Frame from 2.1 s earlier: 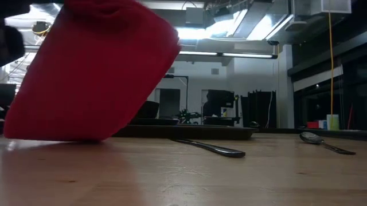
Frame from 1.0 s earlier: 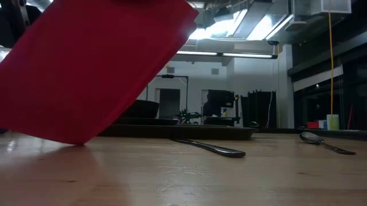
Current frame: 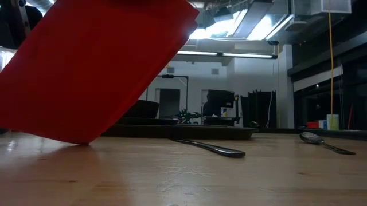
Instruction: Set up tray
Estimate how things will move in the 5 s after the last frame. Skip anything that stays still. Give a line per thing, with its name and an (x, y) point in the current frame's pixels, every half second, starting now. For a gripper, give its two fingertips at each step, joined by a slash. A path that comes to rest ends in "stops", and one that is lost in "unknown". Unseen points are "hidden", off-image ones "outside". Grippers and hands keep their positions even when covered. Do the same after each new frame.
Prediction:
red cloth napkin: (88, 64) (88, 64) (86, 63) (84, 61) (87, 60) (94, 60) (102, 59) (139, 58) (176, 62) (193, 73) (202, 82)
robot's left gripper: outside outside outside outside outside outside outside outside outside (94, 30)/(94, 30) (110, 76)/(110, 76)
robot's right gripper: outside (153, 3)/(148, 3) outside/(149, 1) (151, 6)/(148, 6) (149, 11)/(148, 10) (148, 9)/(148, 9) (150, 6)/(150, 5) (181, 1)/(180, 1) (190, 17)/(190, 16) (198, 43)/(198, 42) (206, 56)/(206, 55)

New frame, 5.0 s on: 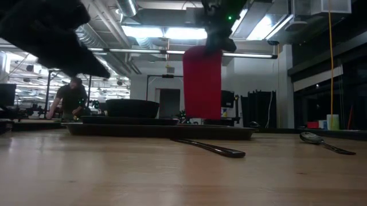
red cloth napkin: (202, 82) (208, 87) (208, 100) (202, 104) (201, 104) (204, 108) (206, 112) (208, 115) stops
robot's left gripper: (110, 76)/(110, 76) (129, 79)/(129, 79) (135, 71)/(135, 71) stops
robot's right gripper: (206, 56)/(206, 55) (209, 61)/(208, 61) (208, 82)/(207, 81) (205, 86)/(205, 85) (202, 85)/(202, 84) (209, 93)/(208, 92) (210, 104)/(210, 104) (211, 110)/(210, 110) (212, 111)/(212, 111) (211, 112)/(210, 111) (210, 111)/(208, 110)

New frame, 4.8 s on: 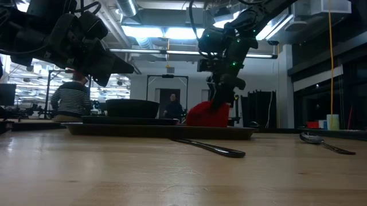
red cloth napkin: (208, 117) (208, 121) (208, 128) stops
robot's left gripper: (134, 69)/(134, 69) (134, 69)/(134, 69) (134, 70)/(134, 69) (129, 48)/(129, 48) (112, 66)/(112, 66) (98, 64)/(98, 64) (70, 78)/(69, 78) (25, 90)/(14, 79) (33, 103)/(14, 99) (9, 123)/outside (13, 129)/outside
robot's right gripper: (210, 112)/(208, 110) (210, 111)/(209, 111) (210, 107)/(209, 108) (207, 75)/(206, 76) (210, 86)/(210, 86) (217, 96)/(217, 96) (209, 82)/(209, 82) (207, 78)/(207, 78) (208, 79)/(208, 79) (208, 75)/(208, 75) (208, 75)/(208, 76)

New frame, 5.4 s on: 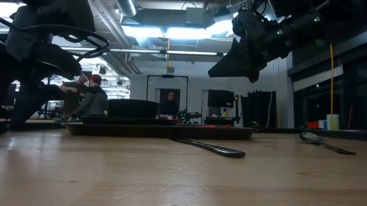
metal fork: hidden hidden hidden hidden hidden (33, 106) (110, 83) (161, 65) (173, 54) (186, 50) (193, 52)
robot's left gripper: (14, 129)/outside (6, 138)/outside outside (0, 142)/outside outside (44, 93)/(44, 93) (112, 38)/(112, 38) (141, 27)/(141, 27) (157, 24)/(157, 24) (162, 31)/(162, 31) (166, 33)/(166, 33)
robot's right gripper: (208, 75)/(208, 76) (207, 74)/(208, 75) (207, 73)/(207, 74) (207, 73)/(207, 74) (206, 72)/(207, 73) (208, 67)/(208, 67) (210, 65)/(210, 65) (203, 30)/(203, 30) (195, 13)/(195, 12) (195, 28)/(197, 25) (193, 48)/(195, 42)

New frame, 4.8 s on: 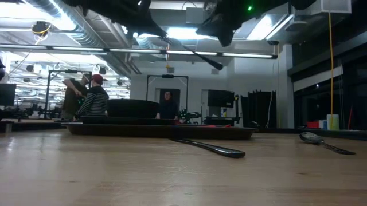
metal fork: (192, 52) (193, 53) (194, 52) (196, 52) (198, 52) (200, 51) (200, 50) (201, 50) (202, 48) (205, 44) (202, 30)
robot's left gripper: (165, 34)/(165, 34) (164, 36)/(164, 36) (164, 36)/(165, 36) (167, 36)/(167, 36) (170, 36)/(170, 36) (170, 36)/(170, 36) (170, 36)/(170, 36) (171, 36)/(172, 35) (168, 30)/(169, 27) (145, 24)/(145, 23) (126, 32)/(125, 32)
robot's right gripper: (196, 34)/(199, 29) (186, 54)/(188, 47) (188, 47)/(191, 41) (189, 50)/(193, 44) (192, 52)/(195, 46) (192, 51)/(194, 48) (192, 51)/(193, 50) (193, 50)/(193, 49) (195, 50)/(196, 49) (198, 47)/(198, 46) (198, 29)/(199, 29)

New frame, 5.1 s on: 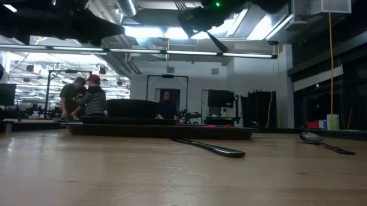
metal fork: (201, 26) (197, 42) (204, 60) (206, 87) (202, 109) (202, 116) (205, 118) (207, 125) stops
robot's left gripper: (125, 30)/(124, 29) (120, 20)/(118, 18) (119, 29)/(117, 27) stops
robot's right gripper: (195, 28)/(196, 27) (186, 42)/(187, 42) (197, 65)/(198, 65) (196, 84)/(198, 84) (194, 107)/(196, 107) (193, 110)/(195, 111) (199, 115)/(201, 115) (200, 115)/(202, 116) (197, 114)/(199, 115) (194, 115)/(196, 115) (193, 115)/(198, 115)

